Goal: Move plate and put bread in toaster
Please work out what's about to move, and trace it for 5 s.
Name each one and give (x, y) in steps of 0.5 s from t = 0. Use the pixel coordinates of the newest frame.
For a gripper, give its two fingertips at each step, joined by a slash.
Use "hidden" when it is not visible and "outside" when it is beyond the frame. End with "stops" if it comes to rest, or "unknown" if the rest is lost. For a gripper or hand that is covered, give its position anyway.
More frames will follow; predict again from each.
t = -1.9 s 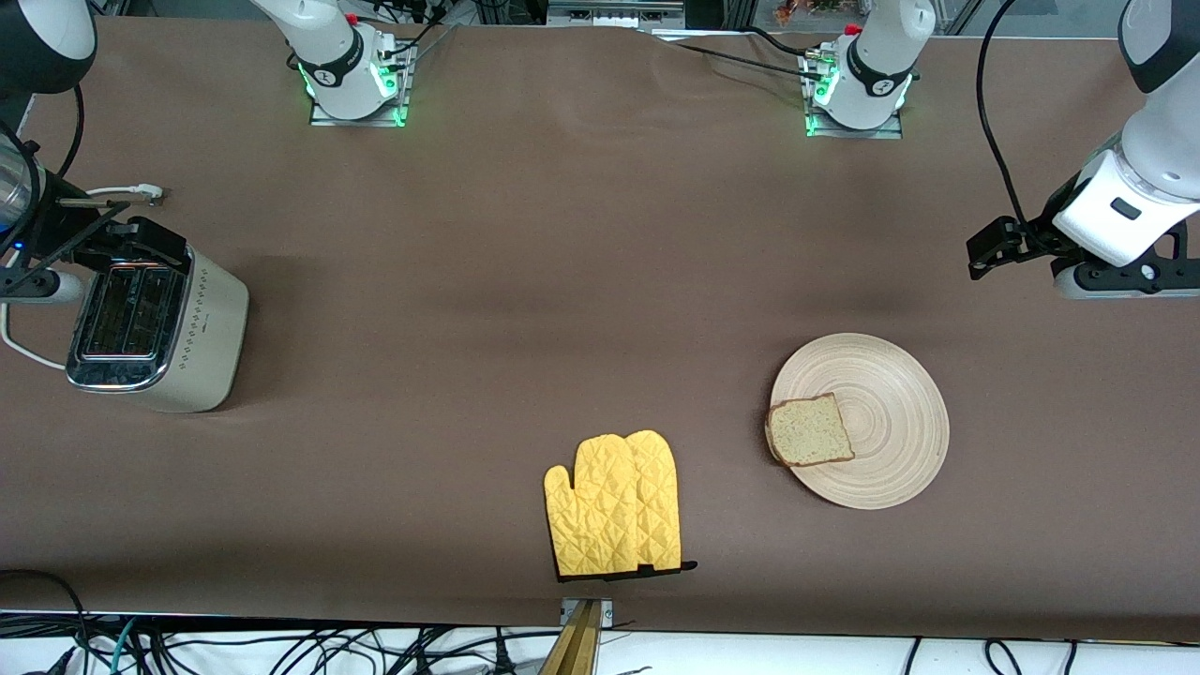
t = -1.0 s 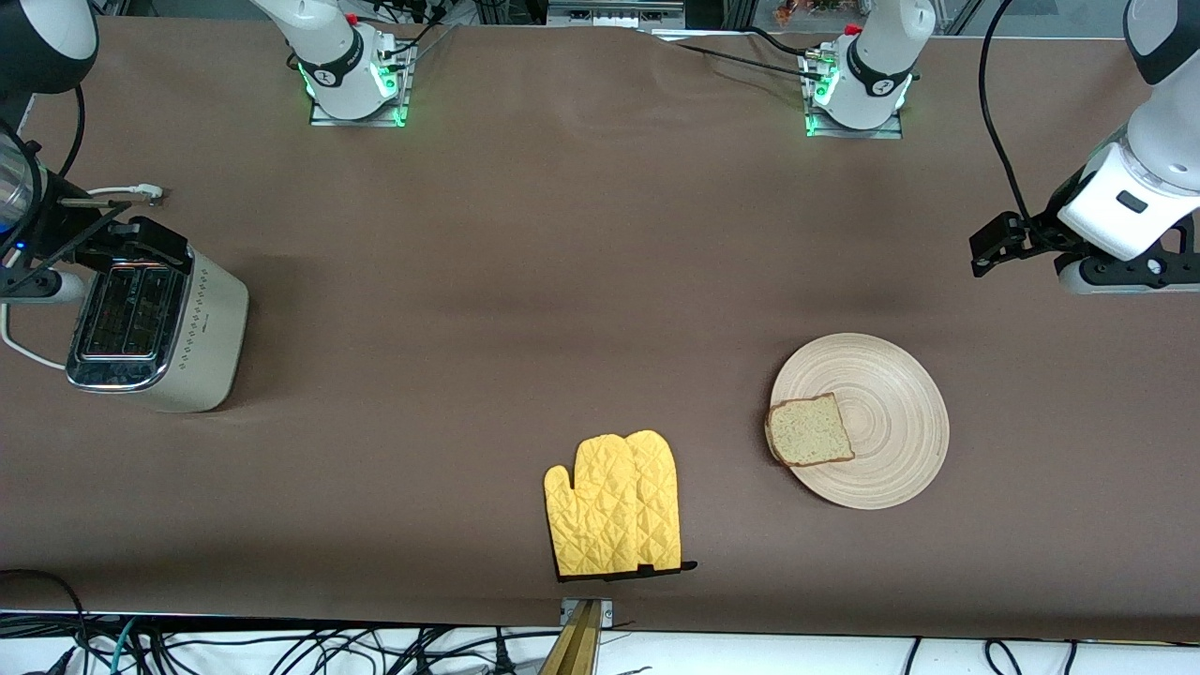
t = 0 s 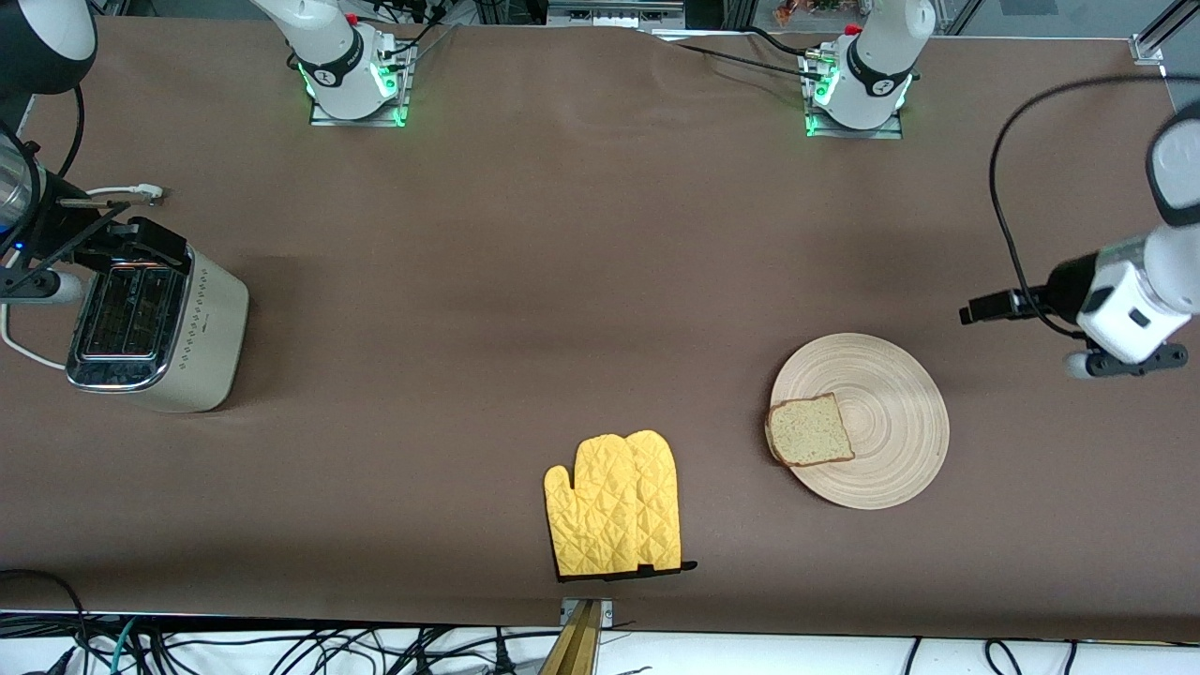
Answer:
round wooden plate: (861, 420) (861, 420) (861, 420) (859, 418) (854, 410) (797, 380) (727, 358) (656, 335) (645, 334) stops
slice of bread: (810, 431) (810, 431) (810, 431) (807, 423) (801, 410) (747, 379) (678, 357) (610, 335) stops
robot's left gripper: (962, 314)/(1018, 309) (963, 350)/(987, 347) (937, 404)/(939, 404) (921, 414)/(924, 420) (911, 405)/(911, 406) (870, 373)/(869, 374) (756, 357)/(757, 358) (706, 337)/(707, 338) (724, 335)/(733, 346) (835, 330)/(864, 365) (915, 321)/(963, 357)
robot's right gripper: (113, 268)/(185, 269) (113, 268)/(186, 269) (114, 268)/(186, 270) (114, 269)/(186, 270) (114, 269)/(186, 270) (114, 269)/(186, 270) (113, 269)/(185, 270) (116, 271)/(188, 273) (131, 279)/(201, 280) (255, 287)/(310, 290) (415, 306)/(468, 314)

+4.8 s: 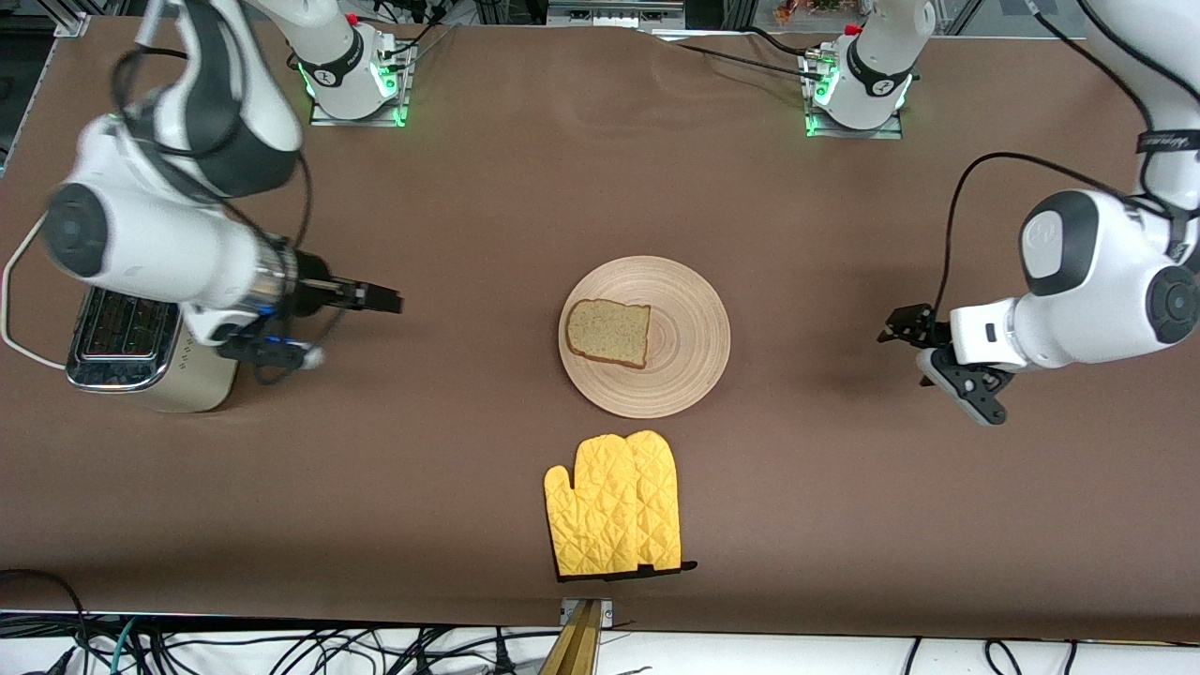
slice of bread: (607, 332) (607, 332) (607, 332) (608, 333) (609, 334) (611, 334) (614, 334) (618, 335) (622, 336) (632, 336) (636, 338)
robot's left gripper: (879, 336)/(918, 376) (948, 285)/(1010, 310) (1013, 247)/(1094, 256) (1005, 238)/(1084, 247) (1010, 239)/(1090, 247) (1010, 239)/(1090, 247) (1010, 239)/(1089, 247) (1004, 238)/(1083, 247) stops
robot's right gripper: (341, 299)/(395, 306) (473, 312)/(525, 321) (523, 316)/(573, 323) (546, 319)/(595, 323) (553, 327)/(602, 329) (565, 334)/(614, 335) (565, 338)/(613, 339) (565, 339)/(613, 339) (576, 341)/(603, 341) (590, 342)/(592, 342) (593, 344)/(595, 344)

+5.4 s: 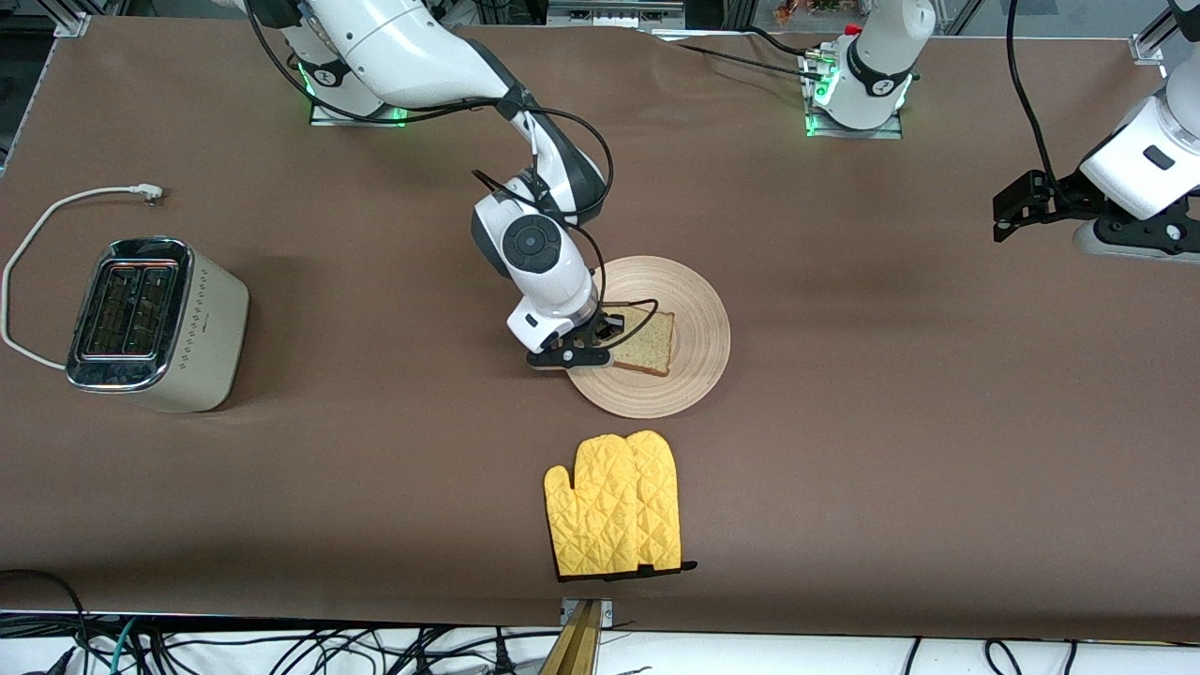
slice of bread: (637, 339) (560, 329) (371, 301) (225, 295) (132, 317) (116, 322) (122, 318) (129, 311) (129, 308) (126, 312) (120, 315)
robot's right gripper: (594, 342)/(595, 342) (536, 321)/(537, 321) (333, 302)/(335, 301) (125, 280)/(128, 280) (49, 295)/(51, 295) (35, 309)/(38, 310) (54, 310)/(56, 310) (60, 291)/(63, 291) (58, 290)/(61, 290) (58, 301)/(60, 301) (46, 310)/(49, 309)

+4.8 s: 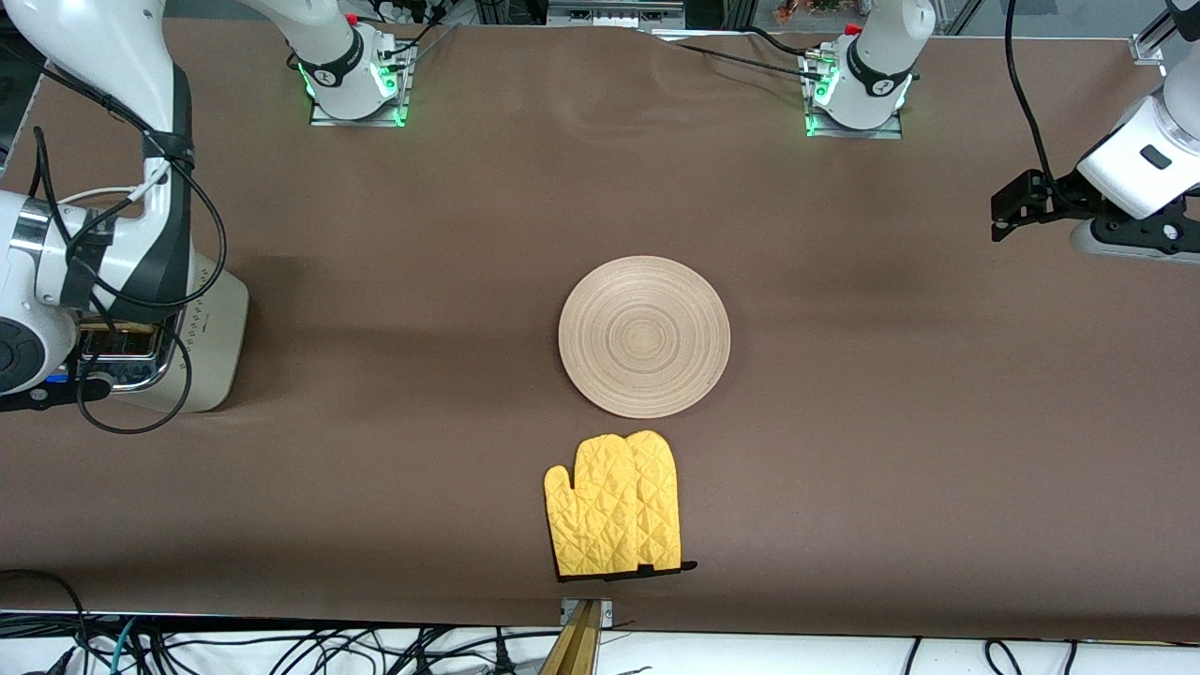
robot's right gripper: (51, 307)/(54, 307) (42, 309)/(45, 309) (28, 308)/(31, 308) (42, 316)/(45, 316) (75, 329)/(77, 329) (100, 339)/(103, 339) (63, 347)/(123, 344) (99, 349)/(176, 341) (157, 349)/(230, 334) (112, 315)/(190, 300) (125, 276)/(200, 262)

